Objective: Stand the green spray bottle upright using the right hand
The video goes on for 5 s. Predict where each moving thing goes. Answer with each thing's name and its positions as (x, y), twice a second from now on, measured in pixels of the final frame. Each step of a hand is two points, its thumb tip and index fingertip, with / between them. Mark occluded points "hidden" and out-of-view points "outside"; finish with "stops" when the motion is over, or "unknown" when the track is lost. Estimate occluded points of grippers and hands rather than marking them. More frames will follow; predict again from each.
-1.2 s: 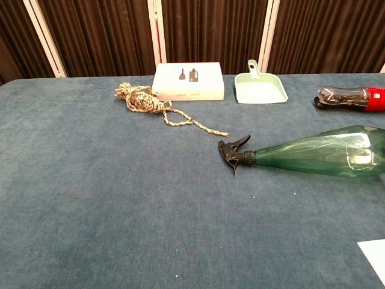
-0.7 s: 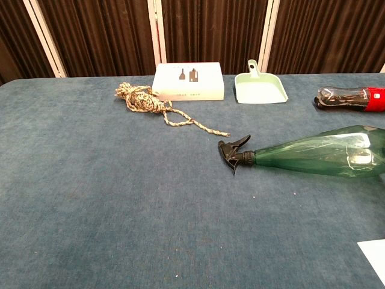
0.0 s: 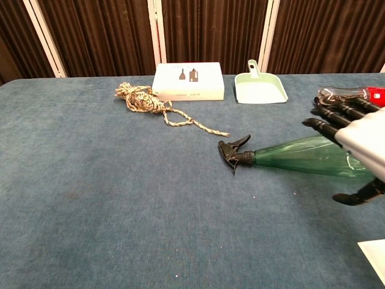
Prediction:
green spray bottle: (322, 154) (322, 154) (323, 153) (315, 134) (288, 102) (275, 82) (284, 86) (291, 92) (293, 100) (296, 103) (297, 104)
right robot hand: (334, 197)/(304, 123) (316, 194)/(282, 134) (302, 175)/(282, 138) (299, 155)/(281, 120) (282, 126)/(270, 84) (268, 107)/(268, 58) (273, 99)/(284, 55) (283, 97)/(296, 65) (285, 106)/(298, 72) (284, 121)/(301, 74) (303, 134)/(318, 71)

